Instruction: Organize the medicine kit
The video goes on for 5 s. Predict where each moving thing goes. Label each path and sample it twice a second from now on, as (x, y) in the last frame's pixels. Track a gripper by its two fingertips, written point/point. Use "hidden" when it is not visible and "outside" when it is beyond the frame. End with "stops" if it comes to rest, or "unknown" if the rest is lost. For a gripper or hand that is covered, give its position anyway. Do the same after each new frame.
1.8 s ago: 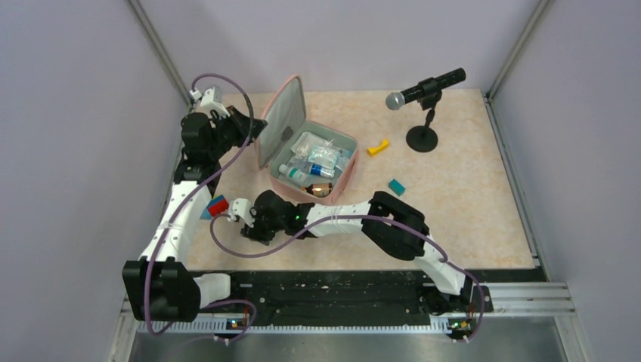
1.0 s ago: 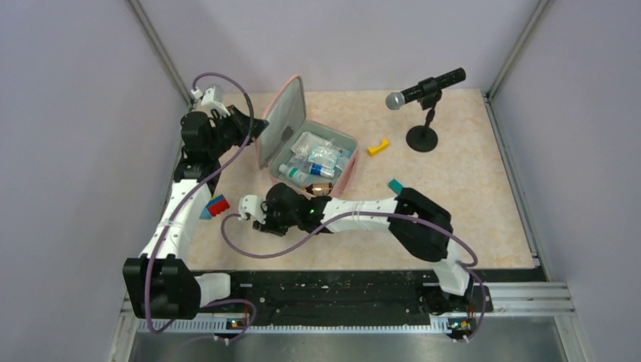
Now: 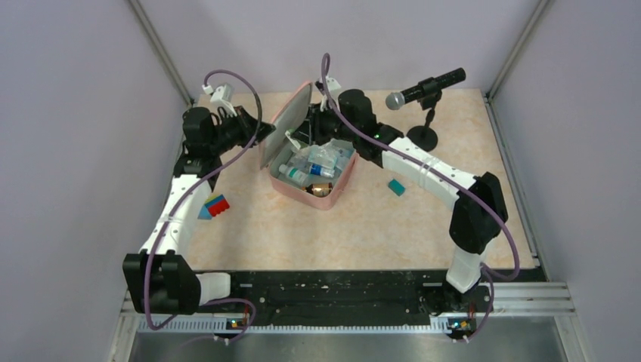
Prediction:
small green box: (291, 138) (295, 148) (294, 151) (296, 129) (292, 112) (278, 116) (272, 118) hidden (303, 174) stops
robot's left gripper: (273, 127)/(274, 126) (278, 136)/(279, 136) (278, 142)/(278, 143) (278, 137)/(278, 137) (268, 130)/(268, 130) (259, 125)/(259, 124) (254, 123)/(254, 123) (254, 124)/(255, 123) (255, 125)/(255, 124) (264, 124)/(264, 124) (285, 144)/(285, 144)
robot's right gripper: (292, 134)/(297, 132) (293, 143)/(298, 144) (294, 145)/(297, 147) (305, 135)/(309, 133) (290, 113)/(294, 108) (275, 119)/(279, 114) (267, 119)/(272, 114) (266, 133)/(276, 122) (265, 130)/(273, 122) (272, 109)/(282, 103) (298, 144)/(302, 143)

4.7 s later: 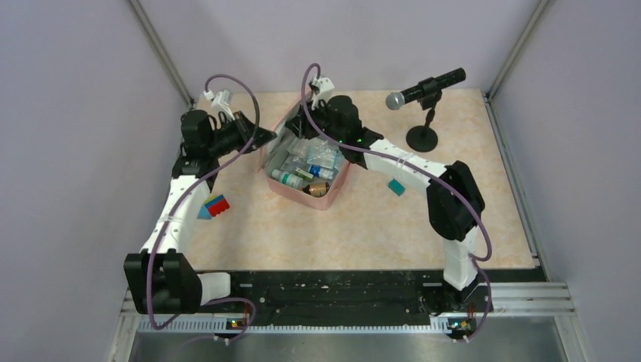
pink medicine case: (306, 156) (302, 155) (299, 154) (296, 151) (294, 150) (293, 149) (292, 148) (292, 148) (295, 150) stops
small green box: (303, 174) (297, 171) (292, 168) (292, 168) (292, 169) (290, 169) (290, 168) (289, 167) (288, 160) (288, 152) (295, 152)
robot's left gripper: (275, 134)/(276, 134) (286, 147)/(287, 147) (285, 143)/(286, 143) (276, 136)/(277, 136) (270, 133)/(271, 133) (266, 132)/(266, 131) (265, 131)/(265, 130) (265, 131)/(266, 131) (267, 132)/(267, 132) (271, 136)/(271, 136) (278, 142)/(278, 142)
robot's right gripper: (285, 124)/(292, 122) (308, 152)/(311, 151) (304, 153)/(311, 148) (306, 167)/(308, 161) (296, 165)/(297, 159) (295, 174)/(296, 167) (297, 172)/(298, 166) (295, 172)/(295, 168) (298, 165)/(299, 162) (295, 153)/(296, 151) (297, 154)/(299, 154)

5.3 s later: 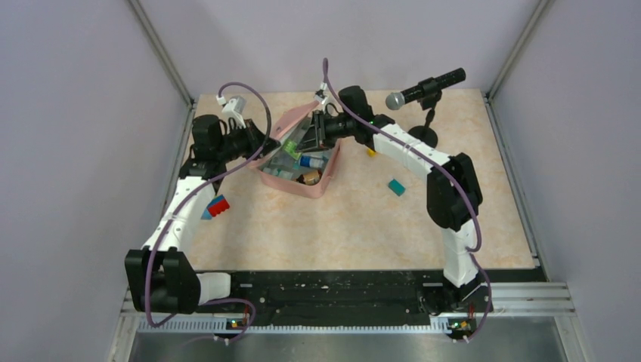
pink medicine case: (297, 152) (298, 154) (298, 154) (290, 143) (290, 144) (294, 150) (290, 155) (293, 157) (292, 157) (291, 157) (292, 173)
small green box: (291, 149) (295, 143) (289, 139) (265, 119) (262, 121) hidden hidden hidden hidden hidden hidden
robot's left gripper: (278, 143)/(278, 143) (280, 145)/(281, 145) (280, 140)/(280, 140) (251, 115)/(252, 115) (248, 120)/(248, 120) (259, 125)/(259, 125) (262, 144)/(262, 144) (263, 168)/(282, 166) (249, 199)/(263, 186) (262, 189)/(266, 186) (248, 174)/(258, 169)
robot's right gripper: (296, 150)/(298, 151) (294, 138)/(300, 142) (293, 135)/(302, 140) (314, 140)/(326, 139) (331, 159)/(345, 155) (329, 171)/(344, 170) (324, 168)/(337, 167) (336, 169)/(350, 164) (318, 133)/(333, 127) (308, 130)/(321, 124) (331, 180)/(342, 175)

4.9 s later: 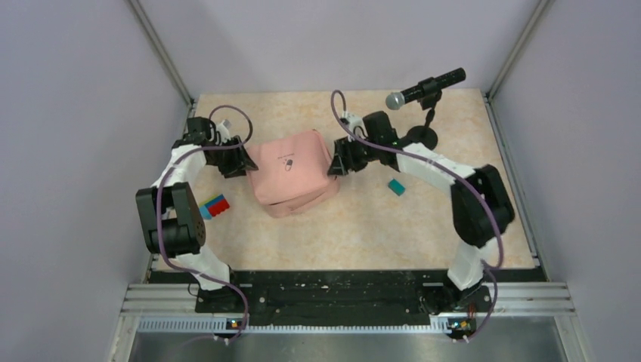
pink medicine case: (291, 173) (292, 175) (292, 175) (298, 177) (301, 179) (301, 179) (303, 179) (305, 179) (306, 179) (315, 185) (317, 186)
robot's left gripper: (248, 173)/(257, 168) (239, 172)/(254, 167) (257, 195)/(265, 188) (265, 188)/(268, 184) (259, 202)/(272, 192) (245, 195)/(261, 188) (260, 193)/(267, 189) (250, 187)/(272, 180) (264, 194)/(277, 189) (268, 157)/(287, 158) (259, 191)/(274, 191)
robot's right gripper: (328, 173)/(338, 169) (344, 179)/(355, 170) (333, 170)/(345, 164) (326, 172)/(337, 170) (342, 183)/(353, 177) (346, 172)/(358, 168) (334, 172)/(343, 169) (345, 181)/(356, 174) (341, 181)/(352, 176) (354, 206)/(362, 195) (366, 182)/(369, 166)

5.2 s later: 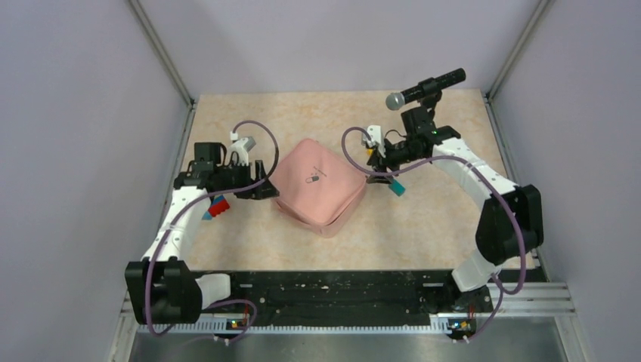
robot's left gripper: (265, 191)/(278, 192) (267, 182)/(279, 189) (266, 183)/(278, 190) (268, 173)/(280, 179) (276, 163)/(286, 167) (275, 166)/(285, 171) (276, 167)/(285, 171) stops
robot's right gripper: (367, 181)/(368, 165) (374, 189)/(371, 179) (368, 181)/(367, 174) (372, 199)/(372, 191) (378, 174)/(379, 165) (368, 185)/(366, 178) (367, 184)/(366, 182) (371, 198)/(371, 192) (378, 195)/(379, 185) (373, 197)/(372, 191) (370, 197)/(370, 194)

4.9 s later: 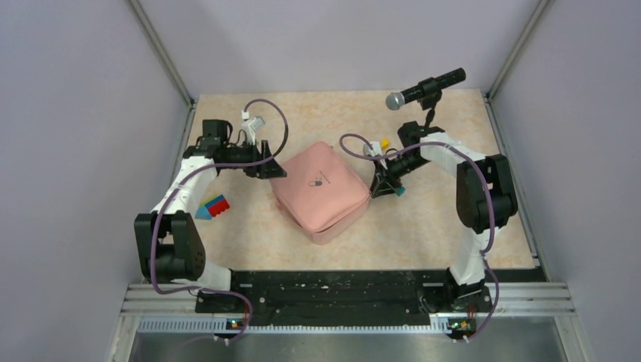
pink medicine case: (320, 191) (316, 190) (312, 190) (309, 189) (308, 188) (306, 185) (305, 181) (305, 182) (306, 182) (307, 183) (301, 188)
robot's left gripper: (278, 171)/(287, 173) (278, 173)/(287, 175) (279, 173)/(288, 175) (279, 177)/(288, 178) (279, 176)/(288, 178) (274, 169)/(285, 170) (263, 162)/(276, 156) (267, 168)/(279, 161) (265, 177)/(278, 170) (255, 180)/(269, 177) (289, 134)/(300, 134)
robot's right gripper: (371, 197)/(370, 192) (370, 195)/(370, 195) (366, 192)/(366, 192) (360, 192)/(360, 191) (356, 192)/(356, 191) (359, 179)/(359, 178) (360, 170)/(360, 170) (356, 176)/(356, 176) (357, 171)/(357, 171) (348, 149)/(348, 149) (339, 150)/(339, 150)

